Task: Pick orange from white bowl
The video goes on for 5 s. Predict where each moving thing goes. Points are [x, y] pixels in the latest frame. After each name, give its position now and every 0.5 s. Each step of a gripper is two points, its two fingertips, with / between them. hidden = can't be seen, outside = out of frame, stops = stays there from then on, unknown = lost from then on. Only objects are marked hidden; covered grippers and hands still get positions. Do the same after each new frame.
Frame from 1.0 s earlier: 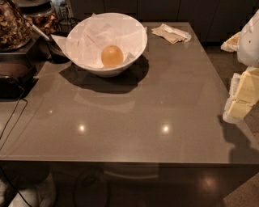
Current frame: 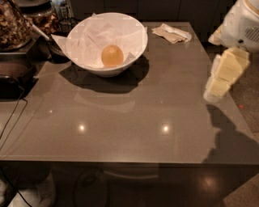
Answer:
robot gripper: [210, 99]/[210, 40] [192, 77]/[196, 30] [178, 66]/[185, 21] [153, 51]/[161, 14] [137, 47]/[146, 15] [127, 48]/[136, 19] [117, 49]/[126, 23] [112, 52]/[120, 29] [110, 54]/[118, 33] [108, 58]/[116, 37] [106, 61]/[115, 41]

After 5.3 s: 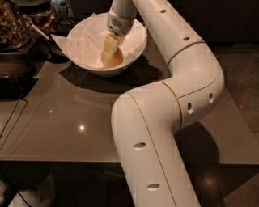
orange: [112, 56] [112, 56] [112, 56] [113, 57] [112, 55] [106, 48] [103, 45] [102, 42] [104, 46] [104, 45] [103, 39]
robot gripper: [105, 63]/[114, 44] [106, 65]/[114, 47] [107, 66]/[114, 50] [108, 67]/[113, 52] [106, 66]/[112, 52] [102, 58]/[108, 45] [99, 55]/[105, 42] [99, 52]/[105, 40] [100, 57]/[106, 44] [99, 56]/[105, 42] [96, 52]/[102, 38]

